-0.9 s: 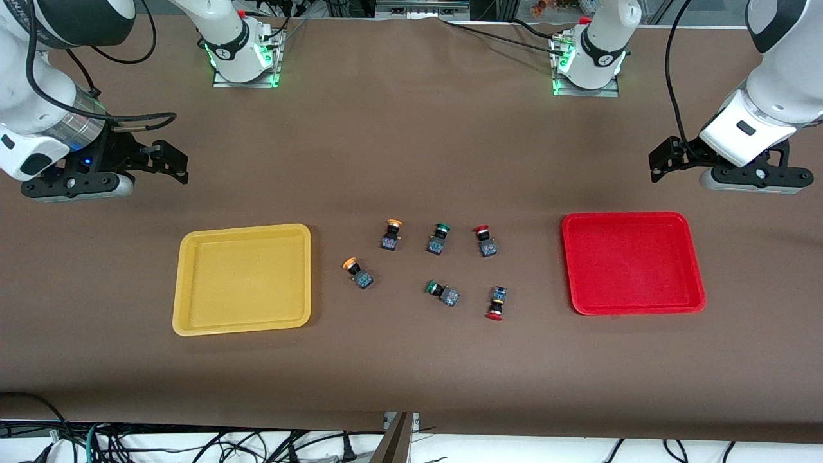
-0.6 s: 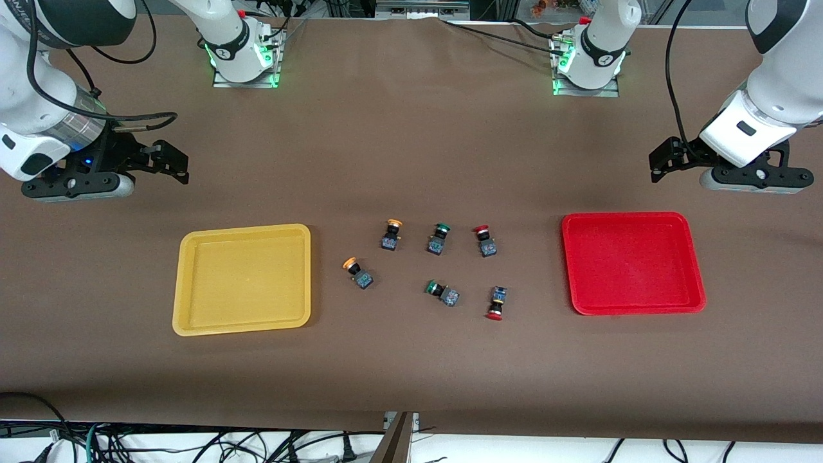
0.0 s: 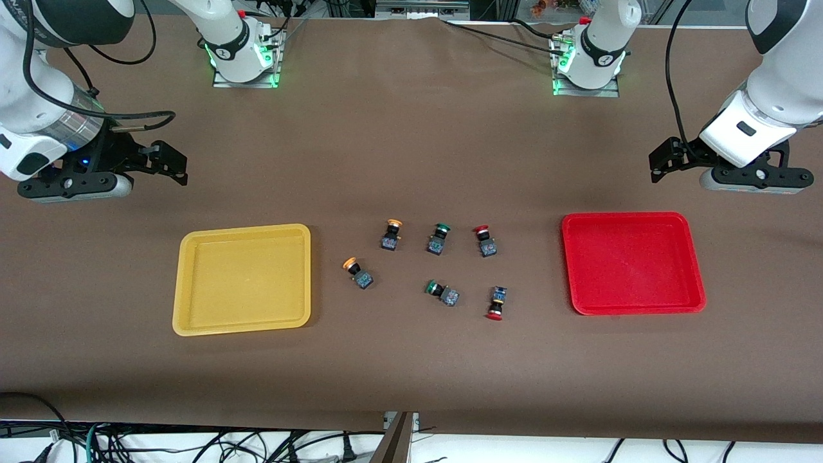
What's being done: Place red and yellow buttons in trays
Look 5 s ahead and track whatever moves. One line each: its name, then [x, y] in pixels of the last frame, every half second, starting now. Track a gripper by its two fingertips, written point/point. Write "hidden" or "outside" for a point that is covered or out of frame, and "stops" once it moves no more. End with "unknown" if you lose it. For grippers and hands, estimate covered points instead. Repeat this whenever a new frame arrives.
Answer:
yellow push button: [358, 273] [358, 273] [358, 273] [358, 273] hidden hidden hidden hidden [231, 291] [231, 291] hidden
robot's left gripper: [654, 178]/[705, 181] [650, 178]/[700, 181] [591, 186]/[636, 194] [540, 255]/[580, 267] [493, 289]/[528, 302] [480, 288]/[512, 302] [483, 288]/[510, 302] [495, 299]/[507, 305] [582, 261]/[596, 267] [593, 257]/[605, 261] [591, 254]/[612, 261]
robot's right gripper: [134, 186]/[183, 182] [134, 187]/[183, 182] [151, 191]/[199, 184] [261, 233]/[301, 218] [329, 278]/[362, 262] [341, 283]/[373, 268] [353, 281]/[371, 274] [315, 285]/[332, 277] [234, 297]/[251, 288] [240, 288]/[267, 275] [324, 254]/[354, 252]

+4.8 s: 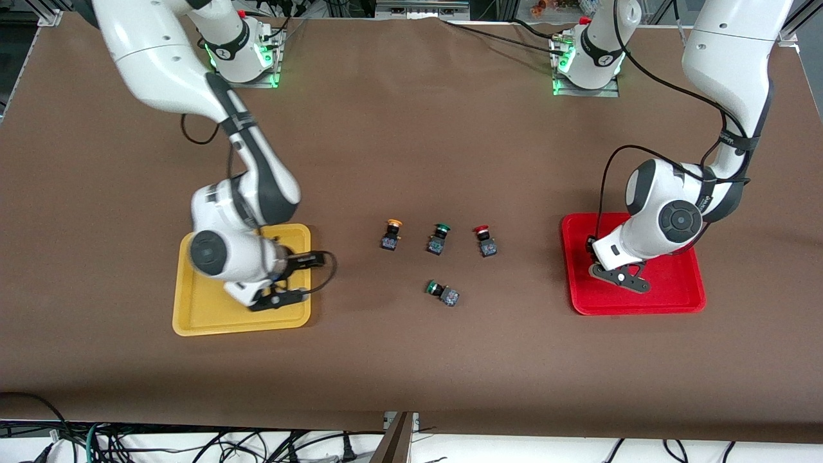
yellow push button: [391, 234] [391, 234] [390, 234] [383, 237] hidden [274, 273] stops
red push button: [485, 240] [485, 240] [485, 240] hidden hidden hidden hidden hidden [639, 263] stops
robot's left gripper: [593, 255]/[607, 259] [588, 247]/[623, 260] [515, 233]/[550, 236] [472, 237]/[504, 236] [470, 245]/[502, 244] [476, 247]/[492, 246] [524, 249]/[540, 248] [633, 254]/[651, 258] [633, 260]/[652, 265] [640, 258]/[679, 269] [689, 205]/[742, 216]
robot's right gripper: [290, 270]/[319, 263] [372, 235]/[402, 239] [376, 237]/[401, 242] [375, 242]/[389, 244] [302, 271]/[317, 268] [265, 278]/[283, 273] [254, 283]/[289, 275] [220, 277]/[261, 268] [183, 225]/[227, 218] [152, 192]/[198, 186] [142, 181]/[190, 175]

